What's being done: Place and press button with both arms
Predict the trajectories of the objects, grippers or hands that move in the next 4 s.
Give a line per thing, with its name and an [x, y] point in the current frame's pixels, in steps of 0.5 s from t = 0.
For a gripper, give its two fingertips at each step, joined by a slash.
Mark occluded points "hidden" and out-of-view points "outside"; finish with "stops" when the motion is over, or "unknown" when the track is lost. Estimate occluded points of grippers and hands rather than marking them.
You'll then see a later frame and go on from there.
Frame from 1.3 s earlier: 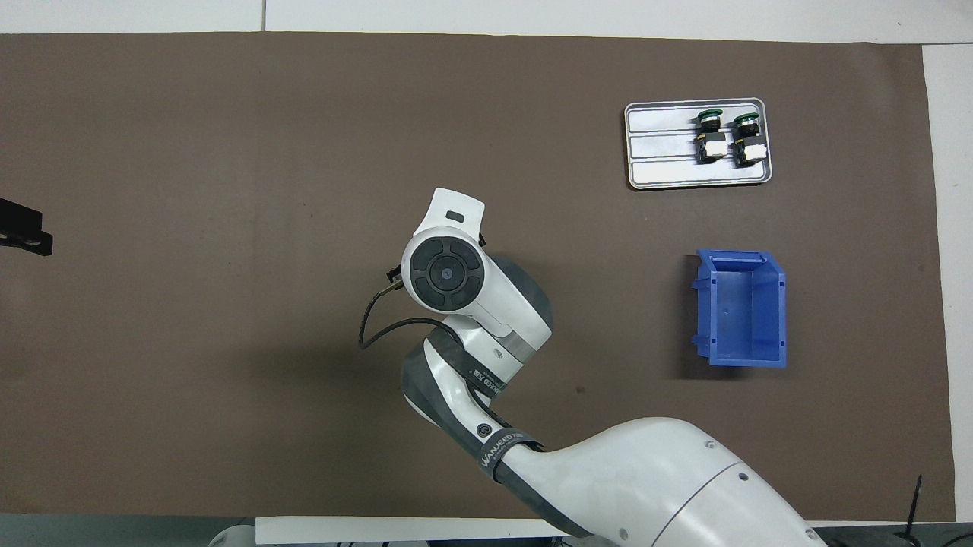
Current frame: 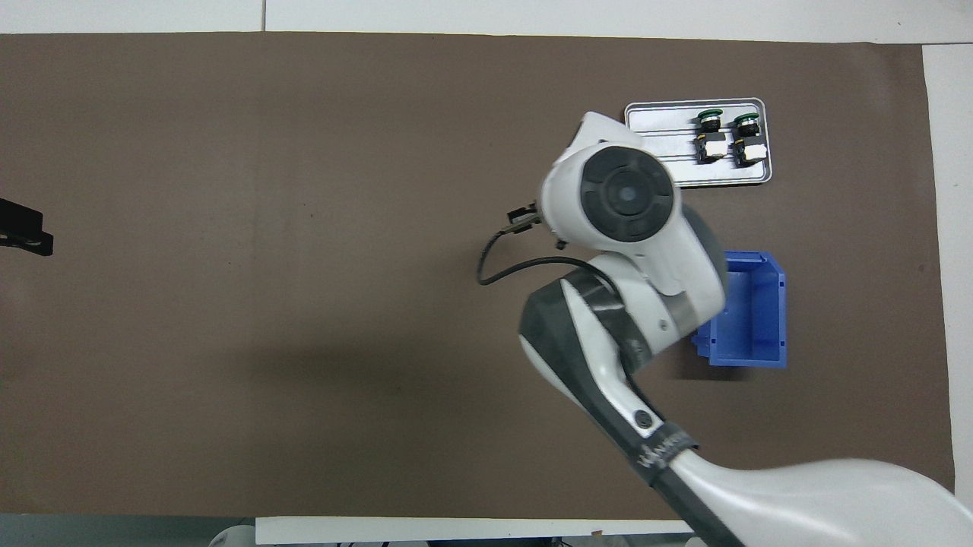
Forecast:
green push button: hidden [707, 247] [754, 275] [744, 278] [741, 277] [737, 271] stops
robot's right gripper: [564, 204]/[541, 212] [740, 267]/[716, 274] [759, 288]/[736, 291] [746, 291]/[724, 293] [746, 290]/[724, 293] [756, 289]/[720, 293] [766, 283]/[728, 287] [834, 266]/[767, 272] outside/[900, 237]

